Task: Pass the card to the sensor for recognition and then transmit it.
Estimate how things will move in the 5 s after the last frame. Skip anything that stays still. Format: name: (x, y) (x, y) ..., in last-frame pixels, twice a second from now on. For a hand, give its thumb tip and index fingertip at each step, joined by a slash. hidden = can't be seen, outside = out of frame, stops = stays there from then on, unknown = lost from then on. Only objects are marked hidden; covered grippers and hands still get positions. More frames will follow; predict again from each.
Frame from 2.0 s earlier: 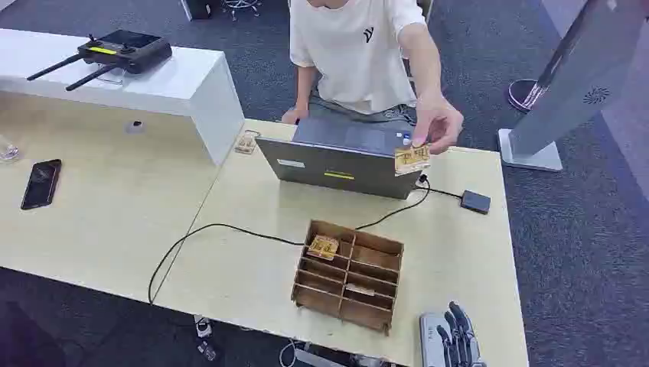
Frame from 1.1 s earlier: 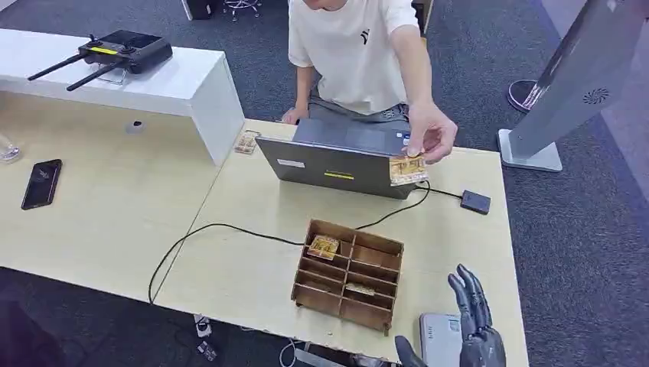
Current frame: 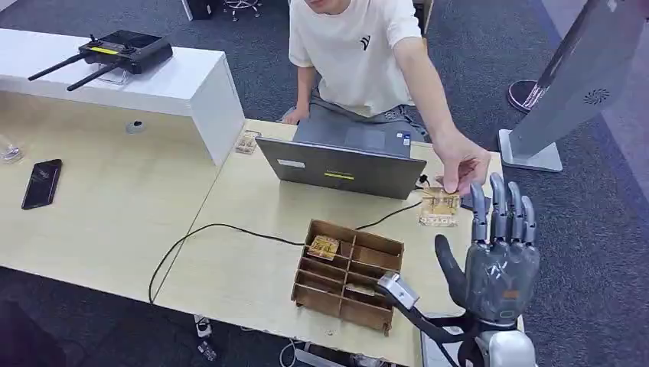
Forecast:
yellow printed card: (439, 207) (444, 206) (449, 205) (456, 215) (489, 253) (487, 320) (442, 365) (420, 354) (434, 355) (442, 349) (445, 343)
robot hand: (440, 237)/(476, 186) (437, 226)/(456, 196) (434, 215)/(436, 206) (441, 219)/(439, 211) (502, 261)/(505, 250) (496, 326)/(504, 316) (453, 365)/(456, 357) (431, 364)/(438, 344) (437, 363)/(442, 345) (443, 355)/(445, 339) (445, 346)/(448, 329)
human hand on the right: (450, 190)/(459, 193) (451, 194)/(462, 197) (452, 198)/(465, 202) (417, 128)/(423, 132) (408, 136)/(415, 141) (399, 128)/(409, 139) stops

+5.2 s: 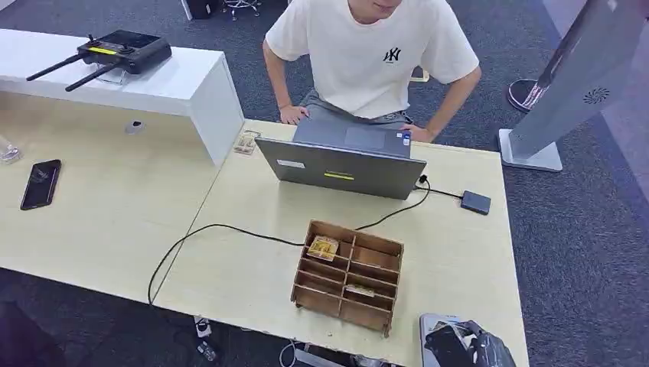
human hand on the right: (402, 127)/(411, 139) (402, 127)/(411, 139) (402, 127)/(411, 139) (402, 127)/(411, 139) (402, 127)/(411, 139) (401, 127)/(411, 139) (401, 127)/(411, 139) (400, 127)/(410, 139) (399, 116)/(404, 122) (408, 127)/(414, 132) (419, 144)/(427, 151)

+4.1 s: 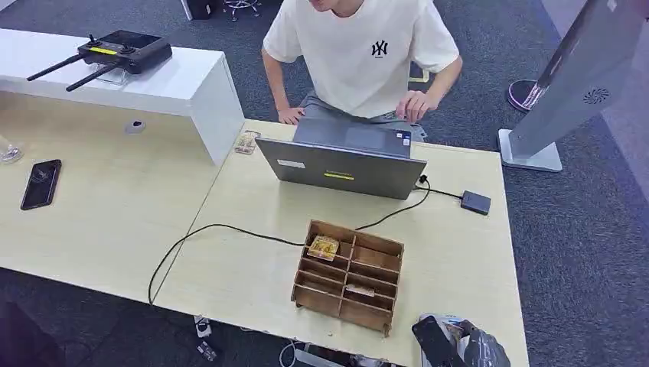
yellow printed card: (440, 336) (440, 335) (439, 335) (439, 335) (438, 335) (444, 333) (454, 323) (463, 306) (447, 275) (417, 224) (408, 182)
robot hand: (440, 340)/(446, 324) (440, 339)/(445, 324) (439, 339)/(445, 324) (439, 339)/(444, 323) (438, 339)/(444, 323) (446, 336)/(451, 321) (459, 326)/(463, 312) (472, 310)/(477, 296) (461, 278)/(462, 265) (432, 226)/(434, 212) (419, 185)/(422, 169)
human hand on the right: (399, 113)/(403, 118) (410, 130)/(416, 136) (421, 148)/(430, 155) (430, 163)/(442, 170) (432, 166)/(446, 173) (434, 168)/(447, 173) (433, 169)/(445, 176) (434, 168)/(446, 176) (429, 157)/(441, 165) (407, 156)/(422, 165) (399, 162)/(416, 169)

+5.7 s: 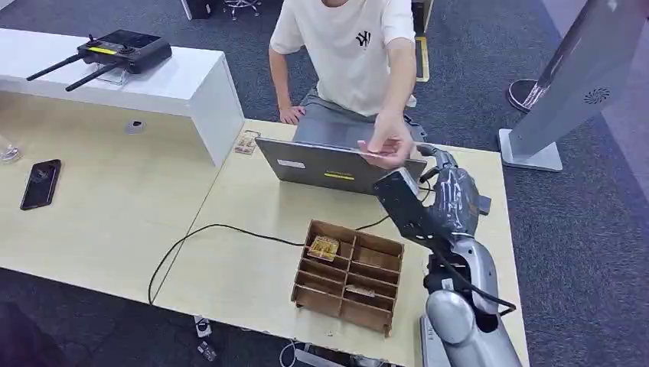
yellow printed card: (371, 154) (405, 90) (445, 160) (442, 164) (438, 167) stops
robot hand: (410, 178)/(418, 147) (393, 200)/(420, 127) (383, 235)/(442, 168) (378, 259)/(414, 208) (373, 283)/(386, 248) (378, 293)/(379, 276) (374, 297)/(399, 245) (378, 282)/(384, 257) (373, 276)/(376, 257) (367, 270)/(369, 256) (366, 271)/(367, 250)
human hand on the right: (368, 149)/(364, 156) (399, 91)/(396, 99) (445, 161)/(451, 163) (435, 149)/(443, 153) (426, 138)/(435, 142) (401, 132)/(409, 142) (417, 144)/(427, 149) (410, 138)/(418, 146) (409, 136)/(417, 144) stops
human hand on the left: (305, 111)/(299, 122) (305, 111)/(299, 122) (306, 111)/(299, 122) (318, 118)/(311, 127) (329, 125)/(322, 132) (333, 128)/(326, 134) (334, 126)/(327, 133) (327, 120)/(319, 127) (315, 118)/(307, 126) (303, 116)/(295, 125) (343, 113)/(337, 120)

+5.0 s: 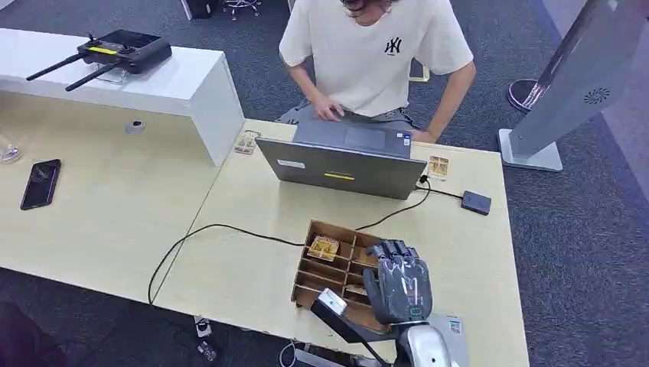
yellow printed card: (372, 268) (372, 268) (368, 262) (367, 262) (366, 262) (365, 263) (365, 263) (382, 249) (406, 240) (410, 218) (396, 185)
robot hand: (366, 271)/(367, 250) (366, 270)/(367, 256) (367, 270)/(367, 259) (366, 270)/(366, 255) (366, 269)/(366, 256) (365, 268)/(365, 258) (365, 267)/(365, 258) (380, 252)/(380, 244) (408, 244)/(409, 236) (417, 225)/(420, 217) (401, 190)/(404, 182)
human hand on the right: (407, 133)/(416, 143) (407, 130)/(416, 142) (407, 130)/(416, 142) (407, 130)/(416, 142) (407, 130)/(416, 142) (407, 130)/(416, 142) (407, 134)/(416, 143) (376, 109)/(370, 107) (383, 114)/(389, 120) (389, 138)/(417, 160) (370, 143)/(405, 174)
human hand on the left: (343, 113)/(337, 120) (384, 49)/(396, 51) (382, 58)/(391, 57) (378, 51)/(386, 50) (356, 79)/(357, 82) (329, 116)/(323, 123) (326, 124)/(319, 132) stops

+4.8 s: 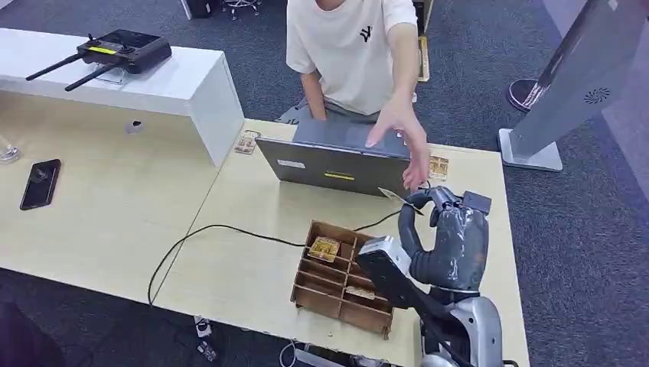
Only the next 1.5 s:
yellow printed card: (401, 201) (389, 162) (396, 145) (435, 138)
robot hand: (408, 207)/(411, 199) (390, 166)/(394, 156) (392, 150)/(395, 138) (391, 162)/(413, 122)
human hand on the right: (368, 144)/(409, 182) (373, 142)/(399, 161) (395, 138)/(410, 151) (434, 133)/(442, 142)

